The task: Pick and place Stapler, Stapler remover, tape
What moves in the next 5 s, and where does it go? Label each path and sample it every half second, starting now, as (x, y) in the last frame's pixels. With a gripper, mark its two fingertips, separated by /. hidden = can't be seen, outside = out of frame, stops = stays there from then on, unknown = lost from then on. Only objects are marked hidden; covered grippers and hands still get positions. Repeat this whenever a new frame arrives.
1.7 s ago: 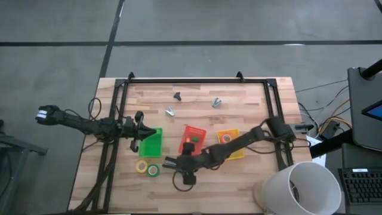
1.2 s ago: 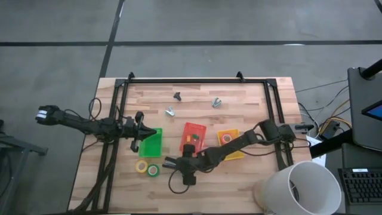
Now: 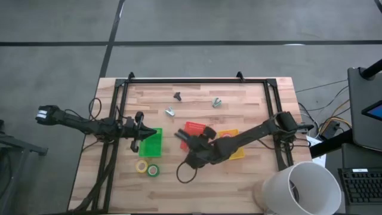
black stapler: (185, 138) (191, 133) (192, 134) (195, 138) stops
robot's left gripper: (156, 131)/(156, 132) (156, 131)/(156, 132) (156, 131)/(156, 132) (156, 131)/(156, 132) (156, 131)/(156, 132) (156, 131)/(156, 132) (156, 131)/(156, 132) (156, 131)/(156, 132) (157, 118)/(157, 119) (165, 114)/(167, 119) (167, 107)/(168, 112)
robot's right gripper: (190, 144)/(194, 139) (195, 139)/(200, 135) (194, 141)/(200, 136) (193, 144)/(200, 137) (196, 139)/(198, 136) (195, 141)/(195, 141) (200, 155)/(200, 155) (202, 165)/(202, 165) (216, 152)/(216, 152) (223, 148)/(223, 148) (224, 150)/(224, 150)

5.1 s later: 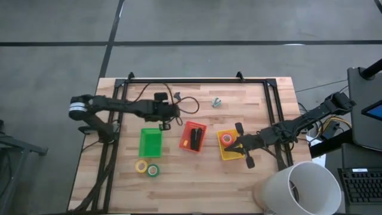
robot's left gripper: (168, 107)/(168, 112) (167, 110)/(167, 114) (167, 110)/(166, 114) (168, 110)/(167, 114) (167, 110)/(167, 114) (166, 111)/(166, 113) (165, 110)/(165, 110) (155, 114)/(155, 115) (146, 139)/(146, 139) (145, 138)/(146, 141) (152, 129)/(153, 134)
robot's right gripper: (224, 150)/(224, 150) (224, 150)/(224, 150) (228, 139)/(228, 139) (233, 138)/(233, 138) stops

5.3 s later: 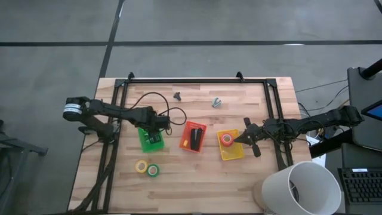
robot's left gripper: (154, 124)/(155, 129) (161, 122)/(162, 127) (175, 108)/(178, 112) (171, 94)/(175, 95) (172, 94)/(176, 95) (175, 96)/(178, 96) (177, 95)/(177, 95) (180, 97)/(180, 97) (177, 94)/(179, 94) (177, 92)/(181, 93) (179, 93)/(182, 93)

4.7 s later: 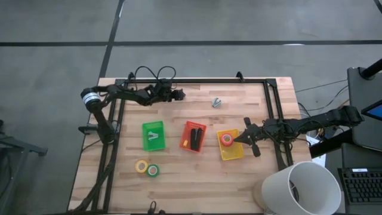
black staple remover: (181, 93) (181, 94) (181, 94) (184, 95) (181, 106) (160, 124) hidden hidden hidden (159, 138) hidden
robot's left gripper: (177, 94)/(181, 94) (179, 94)/(182, 94) (180, 92)/(182, 92) (184, 95)/(184, 95) (180, 107)/(180, 107) (159, 126)/(159, 126) (152, 135)/(153, 135) (152, 138)/(152, 138) (151, 136)/(154, 140) (168, 123)/(172, 127) (181, 118)/(182, 123)
robot's right gripper: (233, 141)/(233, 141) (233, 141)/(233, 141) (233, 141)/(233, 141) (234, 141)/(234, 141) (234, 141)/(234, 141) (234, 141)/(234, 141) (234, 141)/(234, 141) (234, 141)/(234, 141) (234, 141)/(234, 141) (232, 135)/(232, 135) (227, 128)/(227, 128)

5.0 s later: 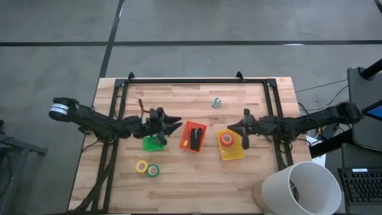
teal staple remover: (216, 103) (216, 103) hidden hidden hidden hidden hidden hidden hidden (196, 127) (194, 127)
robot's left gripper: (181, 118)/(182, 123) (183, 127)/(183, 132) (183, 128)/(183, 133) (183, 129)/(183, 134) (183, 129)/(183, 134) (183, 129)/(183, 134) (183, 129)/(183, 134) (183, 128)/(183, 134) (181, 120)/(183, 125) (180, 118)/(182, 123) (187, 122)/(190, 127)
robot's right gripper: (227, 128)/(227, 128) (218, 120)/(218, 120) (218, 113)/(219, 109) (219, 111)/(219, 105) (219, 109)/(219, 103) (221, 106)/(220, 102) (220, 105)/(220, 103) (219, 106)/(219, 106) (212, 118)/(212, 118) (202, 128)/(202, 128) (195, 130)/(195, 130)

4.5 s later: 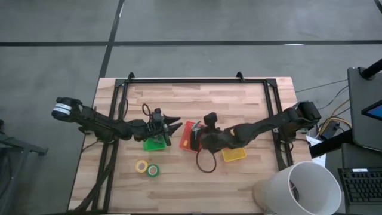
teal staple remover: (196, 127) (194, 127) (192, 128) (190, 129) (190, 130) (188, 129) (185, 128) (178, 130) (166, 136) (156, 140) hidden
robot's left gripper: (180, 118)/(182, 123) (187, 122)/(190, 127) (192, 123)/(194, 129) (189, 120)/(192, 125) (190, 122)/(192, 126) (191, 125)/(191, 125) (190, 124)/(190, 124) (175, 121)/(175, 121) (158, 129)/(159, 129) (154, 136)/(155, 137) (159, 151)/(160, 156)
robot's right gripper: (202, 128)/(202, 128) (195, 130)/(195, 130) (195, 132)/(195, 132) (195, 132)/(195, 132) (195, 133)/(195, 133) (194, 133)/(194, 133) (194, 134)/(194, 133) (197, 136)/(197, 130) (201, 137)/(201, 131) (202, 138)/(202, 132) (206, 141)/(206, 136)

